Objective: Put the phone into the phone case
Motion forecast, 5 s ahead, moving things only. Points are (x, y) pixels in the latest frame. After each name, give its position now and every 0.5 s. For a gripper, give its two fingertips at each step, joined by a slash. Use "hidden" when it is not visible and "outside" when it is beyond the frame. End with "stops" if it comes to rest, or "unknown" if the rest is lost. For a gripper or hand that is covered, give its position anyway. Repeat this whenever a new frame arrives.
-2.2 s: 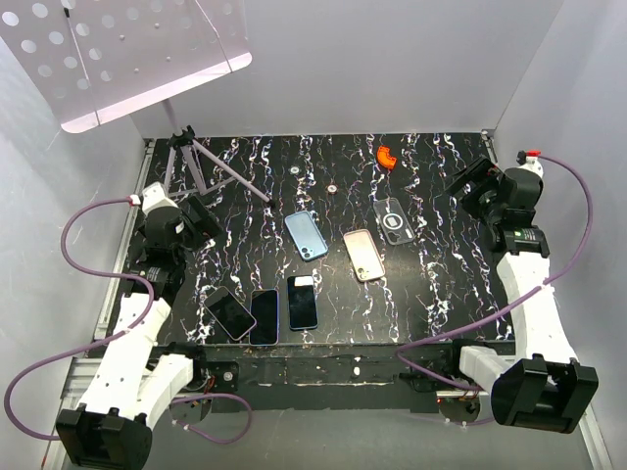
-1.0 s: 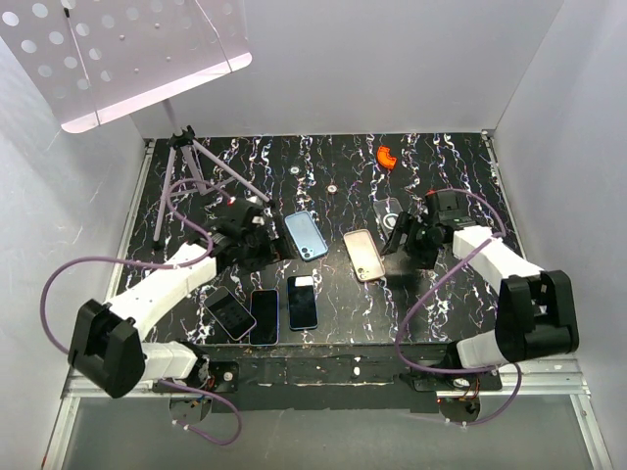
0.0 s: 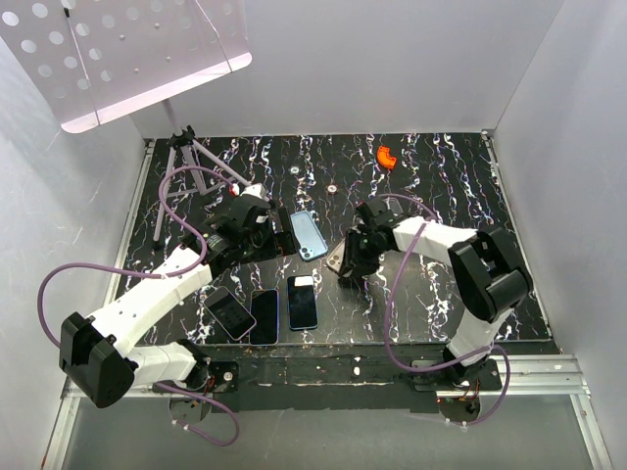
pink phone case: (350, 251) (349, 249) (349, 249) (349, 249) (350, 250) (353, 257) (360, 271) (365, 279) stops
robot's left gripper: (265, 252)/(299, 245) (273, 259)/(305, 250) (289, 269)/(319, 257) (313, 262)/(333, 255) (319, 264)/(331, 260) (324, 262)/(325, 261) (331, 273)/(332, 273) (326, 283)/(351, 277) (330, 270)/(363, 261) (292, 261)/(322, 248) (253, 260)/(285, 247)
robot's right gripper: (341, 273)/(352, 275) (338, 256)/(350, 259) (393, 263)/(407, 270) (397, 262)/(414, 271) (396, 264)/(413, 272) (395, 264)/(412, 272) (395, 256)/(412, 265) (395, 256)/(411, 265) (393, 256)/(411, 265) stops

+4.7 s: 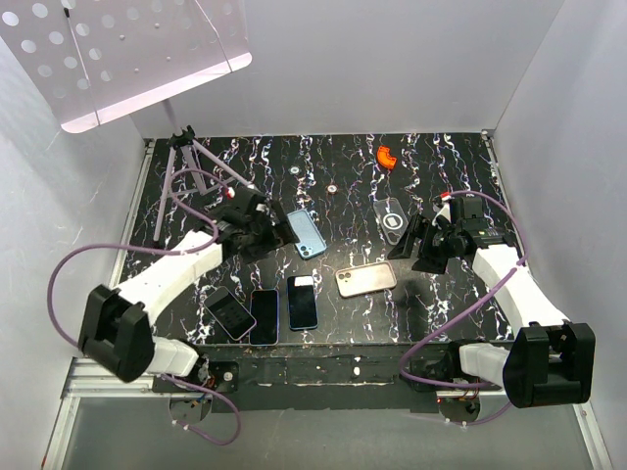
black smartphone: (302, 303) (302, 303) (302, 303) (302, 303) (302, 303) (301, 303) (303, 283) (306, 285) (313, 292) (316, 291) (319, 291)
robot's left gripper: (268, 254)/(298, 240) (248, 266)/(280, 255) (269, 288)/(303, 283) (280, 301)/(315, 299) (285, 308)/(316, 305) (288, 306)/(313, 305) (289, 285)/(316, 286) (286, 286)/(311, 292) (294, 292)/(318, 305) stops
robot's right gripper: (390, 255)/(412, 266) (385, 255)/(407, 265) (379, 259)/(401, 268) (378, 260)/(400, 270) (377, 261)/(399, 271) (375, 264)/(398, 273) (374, 258)/(396, 268) (366, 249)/(385, 257) (339, 259)/(354, 266) (320, 276)/(328, 281) (319, 286)/(319, 286)

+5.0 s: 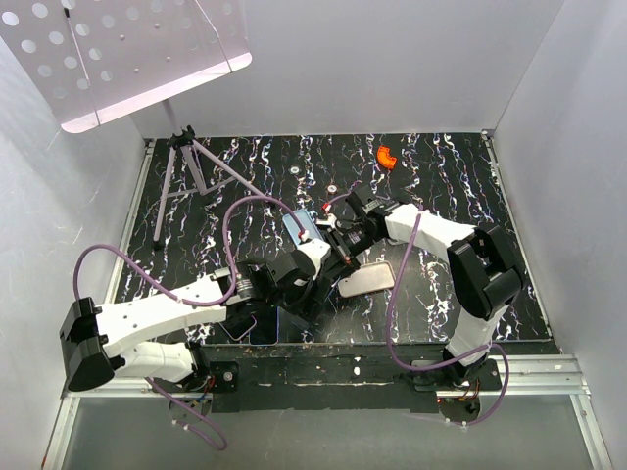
pink phone case: (365, 279) (365, 279) (365, 279) (365, 279) (365, 279) (365, 280) (360, 287) (338, 296) stops
black smartphone: (319, 291) (320, 289) (335, 280) (373, 257) (392, 249) (395, 251) (392, 252) (377, 256) (372, 259) (361, 269) (348, 277)
robot's left gripper: (298, 293)/(321, 307) (294, 288)/(325, 306) (291, 279)/(326, 292) (296, 285)/(330, 291) (321, 283)/(339, 283) (331, 285)/(339, 285) (327, 286)/(328, 286) (303, 297)/(316, 295) (293, 286)/(328, 279) (277, 293)/(308, 280) (282, 296)/(309, 283)
robot's right gripper: (319, 286)/(319, 286) (318, 285)/(318, 285) (326, 278)/(326, 278) (384, 246)/(384, 246) (404, 245)/(404, 245) (404, 249)/(404, 249) (403, 249)/(403, 249) (385, 253)/(385, 253) (381, 257)/(381, 257) (372, 263)/(372, 263) (349, 278)/(349, 278)

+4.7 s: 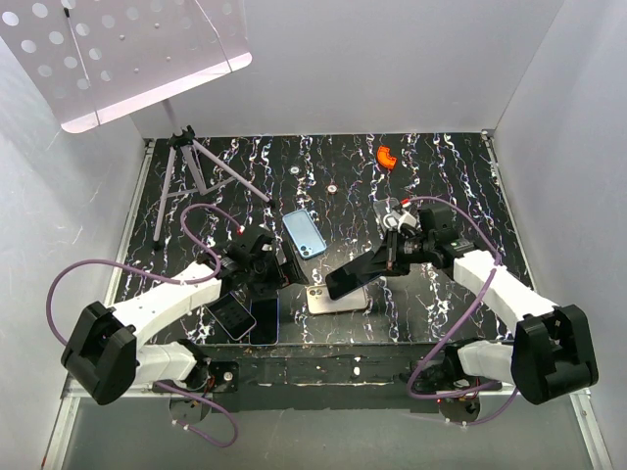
black smartphone: (354, 275) (343, 279) (335, 284) (334, 288) (334, 291) stops
robot's left gripper: (278, 294)/(307, 281) (285, 297)/(311, 283) (292, 298)/(316, 285) (298, 300)/(319, 286) (306, 301)/(326, 288) (303, 299)/(326, 288) (308, 297)/(323, 293) (314, 301)/(321, 298) stops
robot's right gripper: (362, 271)/(362, 271) (344, 281)/(344, 281) (345, 281)/(345, 281) (343, 287)/(343, 287) (342, 288)/(342, 288) (341, 288)/(341, 289) (340, 289)/(340, 289) (338, 292)/(349, 296) (332, 293)/(352, 296) (339, 293)/(362, 294) (349, 292)/(373, 289)

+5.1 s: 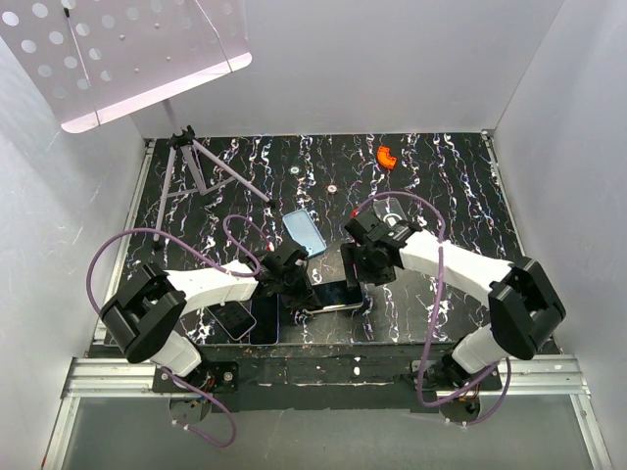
robot's left gripper: (313, 305)/(318, 303) (308, 305)/(315, 302) (307, 303)/(319, 299) (323, 298)/(335, 295) (329, 300)/(335, 299) (331, 302)/(337, 300) (334, 302)/(340, 300) (331, 299)/(336, 297) (332, 292)/(336, 291) (343, 289)/(346, 288) (341, 287)/(345, 286)
robot's right gripper: (351, 286)/(375, 283) (364, 292)/(375, 295) (361, 297)/(361, 297) (358, 299)/(358, 299) (353, 300)/(363, 302) (354, 301)/(359, 302) (355, 302)/(361, 302) (356, 287)/(375, 292) (352, 282)/(357, 285) stops

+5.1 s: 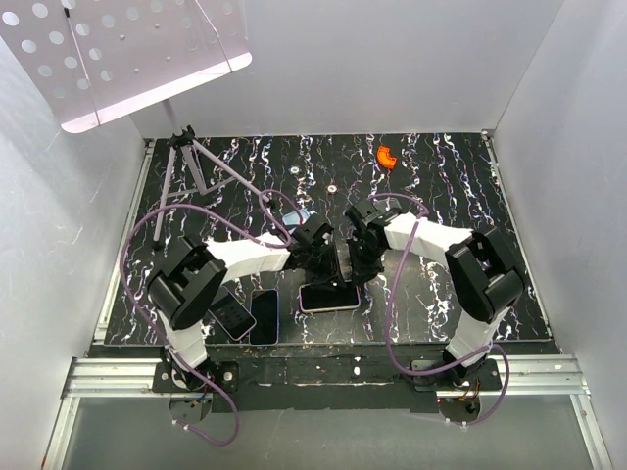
pink phone case: (329, 297) (329, 297) (329, 297) (337, 296) (373, 292) (415, 291) stops
black smartphone: (329, 296) (329, 296) (329, 296) (337, 295) (373, 291) (415, 290) stops
light blue phone case: (305, 234) (305, 234) (305, 234) (305, 234) (305, 234) (305, 234) (305, 234) (305, 234) (310, 236) (315, 251) (324, 295)
robot's left gripper: (332, 287)/(343, 284) (291, 285)/(314, 278) (291, 300)/(300, 296) (306, 301)/(311, 298) (346, 295)/(350, 293) (388, 286)/(392, 285) (347, 269)/(361, 263) (293, 235)/(312, 230) (295, 248)/(300, 247) (294, 256)/(295, 256) (304, 303)/(311, 305)
robot's right gripper: (354, 284)/(356, 284) (360, 259)/(373, 262) (372, 262)/(383, 267) (374, 261)/(385, 266) (379, 256)/(390, 261) (389, 255)/(400, 260) (391, 257)/(402, 262) (388, 259)/(399, 265) (388, 263)/(399, 269) (387, 263)/(398, 268) (376, 270)/(391, 276)

